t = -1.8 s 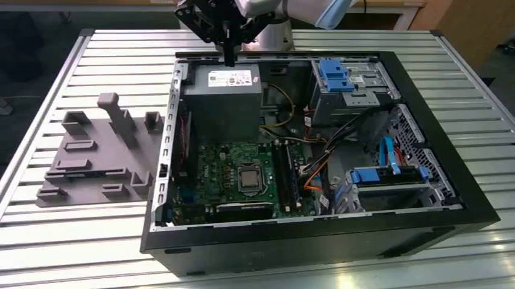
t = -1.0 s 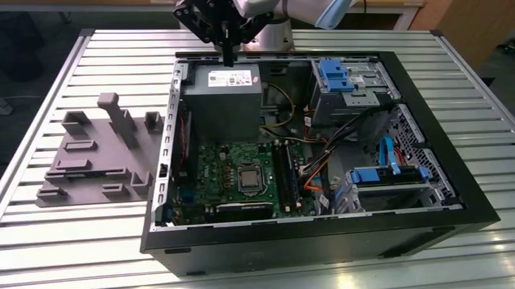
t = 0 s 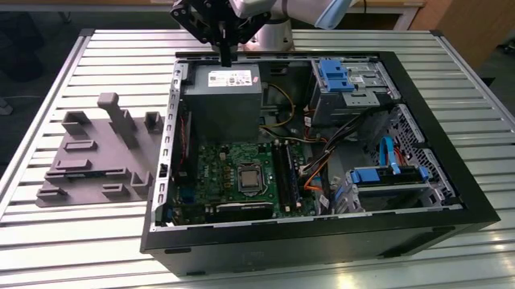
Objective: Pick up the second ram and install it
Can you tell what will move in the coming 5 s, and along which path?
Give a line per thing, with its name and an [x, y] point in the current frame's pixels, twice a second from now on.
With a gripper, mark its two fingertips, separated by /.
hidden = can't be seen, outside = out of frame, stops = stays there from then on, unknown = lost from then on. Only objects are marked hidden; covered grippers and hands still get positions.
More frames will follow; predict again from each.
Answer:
gripper: [228, 71]/[228, 71] [227, 71]/[227, 71] [225, 71]/[224, 71] [223, 71]/[223, 71] [221, 71]/[221, 71] [220, 71]/[219, 71] [218, 71]/[218, 71] [216, 71]/[216, 71] [215, 72]/[215, 72] stops

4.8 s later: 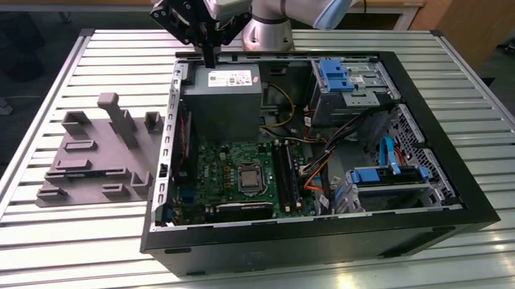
gripper: [213, 72]/[212, 72] [211, 72]/[211, 72] [209, 72]/[209, 72] [207, 72]/[206, 72] [204, 72]/[204, 72] [201, 72]/[201, 72] [198, 72]/[198, 72] [195, 73]/[195, 73] [192, 73]/[192, 73] [189, 73]/[189, 73] [186, 73]/[186, 73]

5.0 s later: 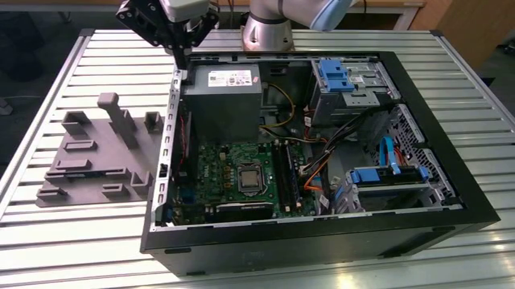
gripper: [186, 73]/[186, 73] [184, 73]/[184, 73] [182, 73]/[181, 73] [179, 74]/[179, 74] [177, 74]/[176, 74] [175, 74]/[174, 74] [173, 74]/[172, 74] [170, 74]/[170, 74] [168, 74]/[168, 74] stops

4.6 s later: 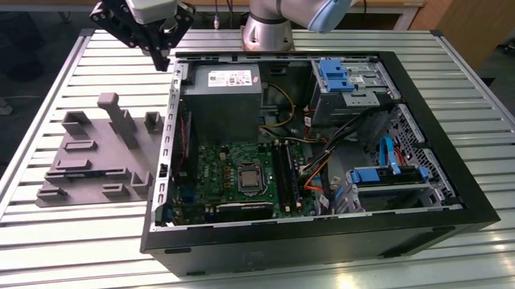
gripper: [166, 74]/[166, 74] [164, 74]/[164, 74] [162, 75]/[162, 75] [161, 75]/[160, 75] [159, 75]/[158, 75] [157, 75]/[156, 75] [154, 75]/[154, 75] [152, 75]/[152, 75] [150, 75]/[149, 75] [145, 75]/[145, 75] [140, 76]/[140, 76]

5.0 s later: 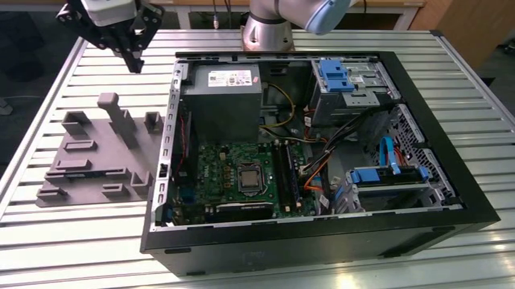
gripper: [140, 76]/[140, 76] [136, 76]/[136, 76] [131, 76]/[131, 76] [125, 76]/[125, 76] [118, 76]/[117, 76] [112, 77]/[112, 77] [107, 77]/[107, 77] [102, 77]/[102, 77] [97, 77]/[97, 77] [90, 78]/[90, 78] [83, 78]/[83, 78]

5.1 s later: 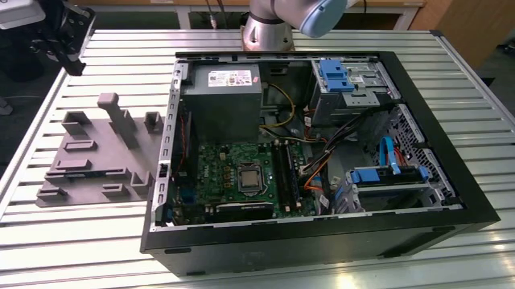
gripper: [82, 78]/[82, 78] [76, 80]/[76, 80] [72, 83]/[72, 83] [69, 87]/[69, 87] [64, 91]/[64, 91] [56, 93]/[55, 93] [48, 95]/[47, 95] stops

